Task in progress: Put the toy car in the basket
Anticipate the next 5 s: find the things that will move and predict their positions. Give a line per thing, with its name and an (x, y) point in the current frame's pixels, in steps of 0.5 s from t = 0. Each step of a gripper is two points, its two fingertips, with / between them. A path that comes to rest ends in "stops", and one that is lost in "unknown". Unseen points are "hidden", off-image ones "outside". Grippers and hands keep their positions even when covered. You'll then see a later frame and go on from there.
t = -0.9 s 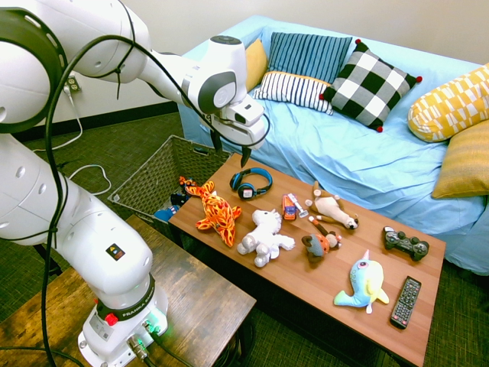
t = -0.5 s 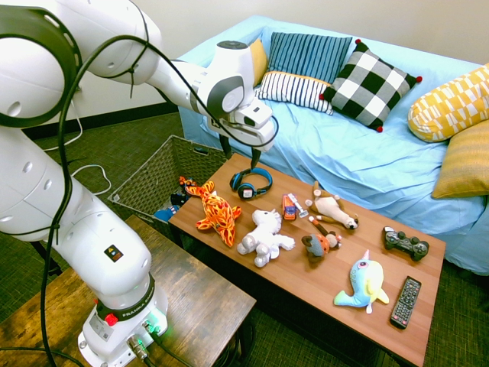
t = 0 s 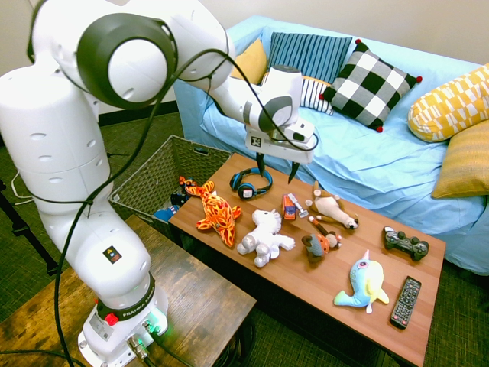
orange toy truck with white crane: (293, 206) (293, 206) (293, 206) (293, 206) (293, 206) (293, 206) (295, 206) (273, 184) (221, 154) (189, 152) hidden
gripper: (287, 179)/(263, 172) (303, 188)/(280, 182) (302, 192)/(280, 186) (301, 198)/(280, 192) (301, 201)/(280, 194) (301, 201)/(283, 195) (298, 199)/(288, 196) (302, 188)/(291, 185) (226, 144)/(215, 144) (196, 145)/(186, 145) (188, 144)/(178, 144)

